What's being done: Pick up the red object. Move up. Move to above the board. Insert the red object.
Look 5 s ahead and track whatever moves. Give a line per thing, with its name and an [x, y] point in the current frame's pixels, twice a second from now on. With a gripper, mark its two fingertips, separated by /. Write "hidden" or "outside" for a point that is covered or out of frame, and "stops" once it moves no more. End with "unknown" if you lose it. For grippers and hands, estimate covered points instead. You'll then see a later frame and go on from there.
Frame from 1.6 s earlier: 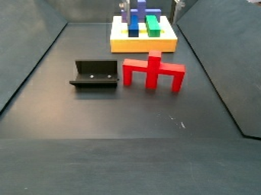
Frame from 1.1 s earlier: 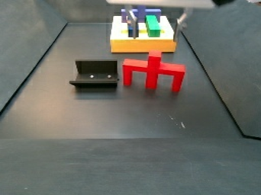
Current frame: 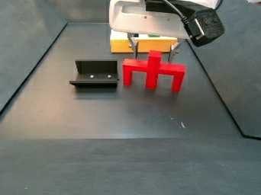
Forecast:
red three-pronged block: [154, 71] [154, 71] [154, 71] [153, 71] [149, 69] [151, 67] [152, 45] [159, 3] hidden hidden hidden
gripper: [136, 57]/[167, 61] [135, 58]/[167, 62] [137, 59]/[169, 63] [146, 60]/[160, 61] [142, 59]/[156, 61] [143, 56]/[158, 58] [144, 40]/[161, 42] outside outside outside outside

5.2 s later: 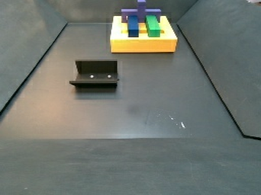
red three-pronged block: hidden [146, 1] [148, 6] [144, 7] [143, 8] [144, 9] [146, 10] [146, 11] [145, 13] [143, 17] [144, 18]
gripper: outside outside outside outside outside outside outside [140, 1]/[151, 1] [139, 4]/[150, 4] [137, 7]/[148, 7] [138, 8]/[149, 8]

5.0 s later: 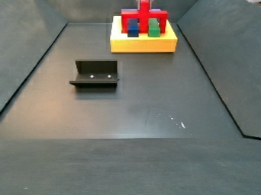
gripper: [138, 8]/[149, 8] [138, 8]/[149, 8] [137, 8]/[147, 9] [137, 9]/[148, 9] [137, 8]/[147, 8] [134, 2]/[145, 2] [137, 8]/[147, 7] stops

